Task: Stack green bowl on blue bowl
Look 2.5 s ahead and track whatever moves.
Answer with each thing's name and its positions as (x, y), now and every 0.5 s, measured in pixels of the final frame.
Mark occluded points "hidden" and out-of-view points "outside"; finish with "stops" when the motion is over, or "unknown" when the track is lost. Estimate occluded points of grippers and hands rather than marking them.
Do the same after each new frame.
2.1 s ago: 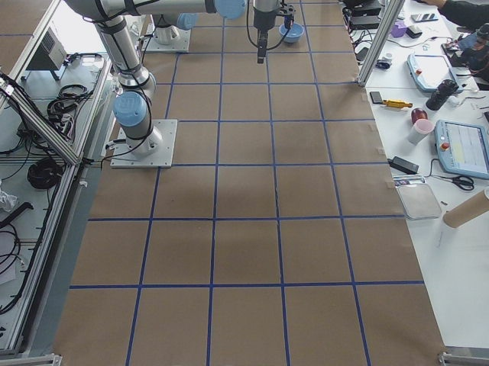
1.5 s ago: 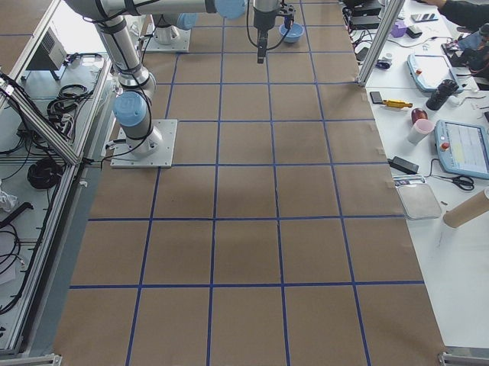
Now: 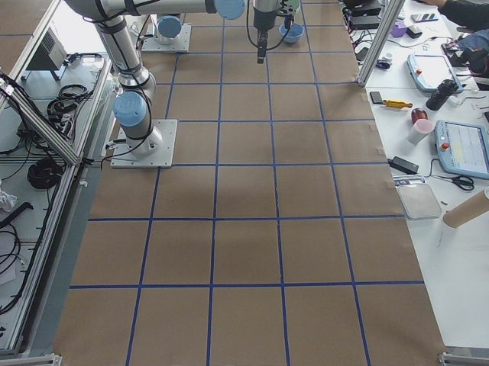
green bowl: (288, 5) (293, 19) (293, 24) stops

